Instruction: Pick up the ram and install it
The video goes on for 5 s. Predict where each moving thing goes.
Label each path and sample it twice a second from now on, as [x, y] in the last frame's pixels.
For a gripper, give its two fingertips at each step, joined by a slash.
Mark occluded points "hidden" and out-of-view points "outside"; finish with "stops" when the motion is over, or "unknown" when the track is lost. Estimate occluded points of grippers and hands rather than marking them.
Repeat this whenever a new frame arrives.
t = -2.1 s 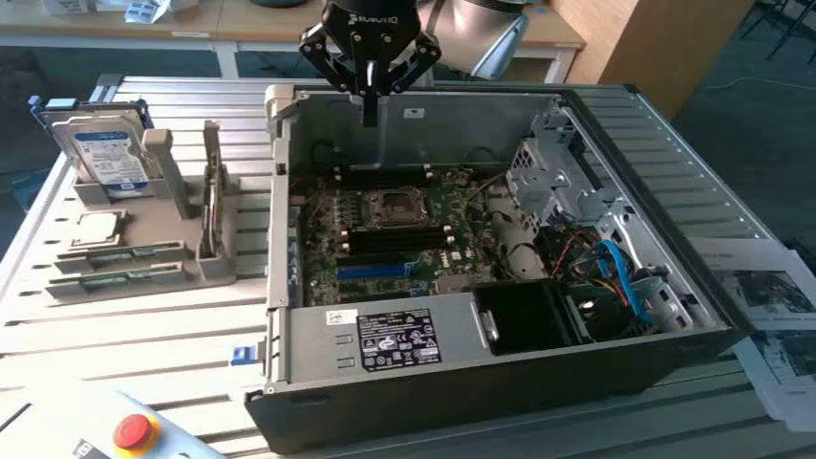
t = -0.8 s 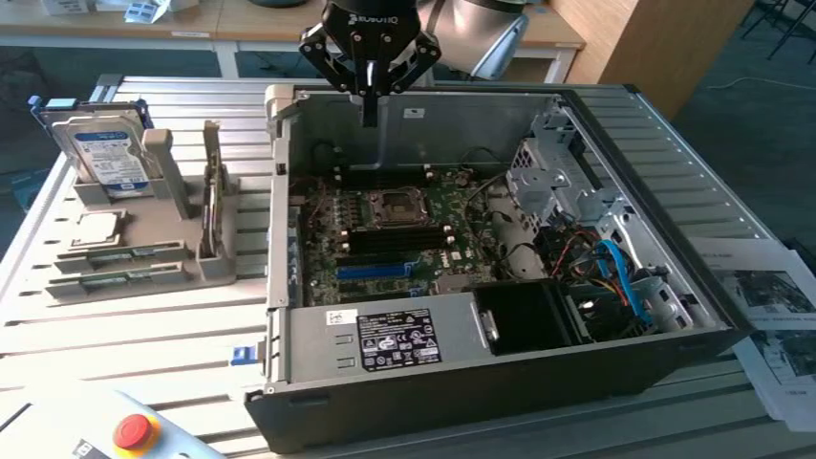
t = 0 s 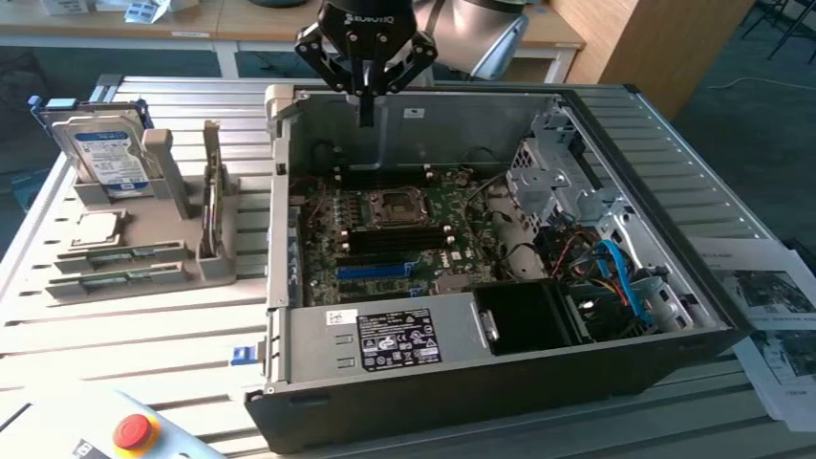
gripper: [366, 122]/[366, 122] [354, 123]/[354, 123] [340, 123]/[340, 123] [322, 123]/[322, 123] [303, 124]/[302, 124] [282, 124]/[282, 124] [263, 125]/[263, 125] [245, 125]/[245, 125] [223, 125]/[223, 125] [200, 126]/[200, 126] [178, 127]/[177, 127]

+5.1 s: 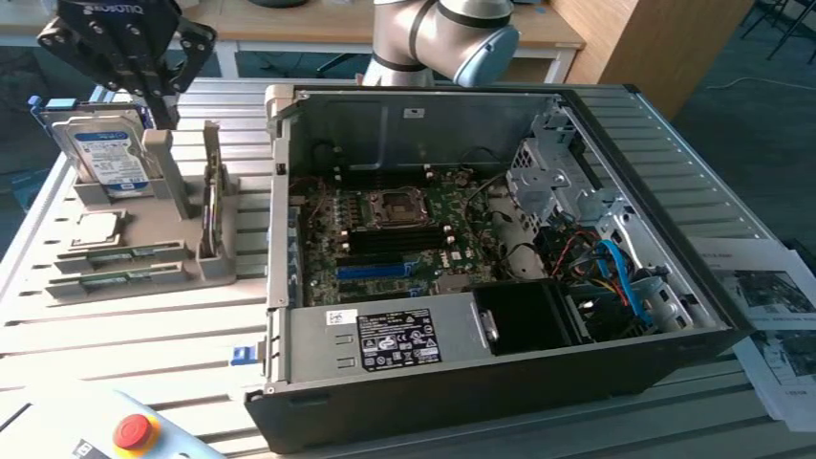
gripper: [173, 127]/[173, 127] [151, 127]/[151, 127] [128, 128]/[128, 128] [106, 128]/[106, 128] [86, 129]/[86, 129] [80, 129]/[80, 129] [80, 129]/[80, 129] [83, 124]/[83, 124] [87, 115]/[86, 115] [89, 110]/[89, 110] [90, 108]/[90, 108]

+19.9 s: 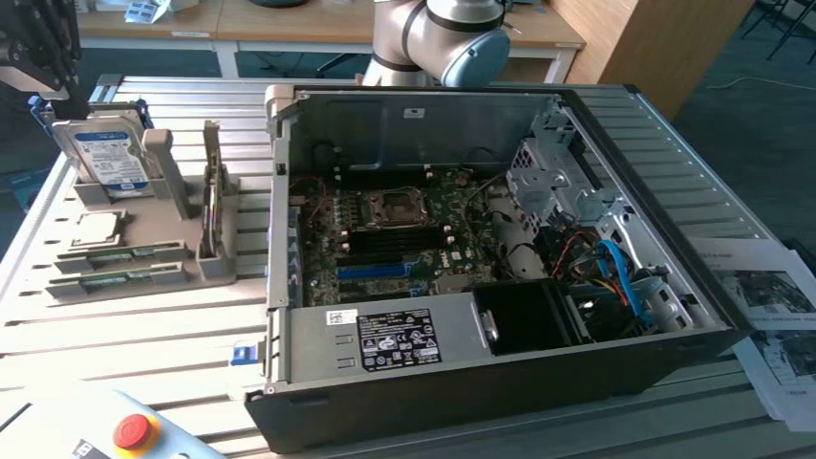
gripper: [81, 119]/[81, 120] [81, 120]/[81, 120] [81, 120]/[81, 121] [84, 125]/[84, 125] [88, 132]/[88, 132] [91, 139]/[91, 139] [95, 146]/[95, 146] [99, 153]/[98, 153] stops

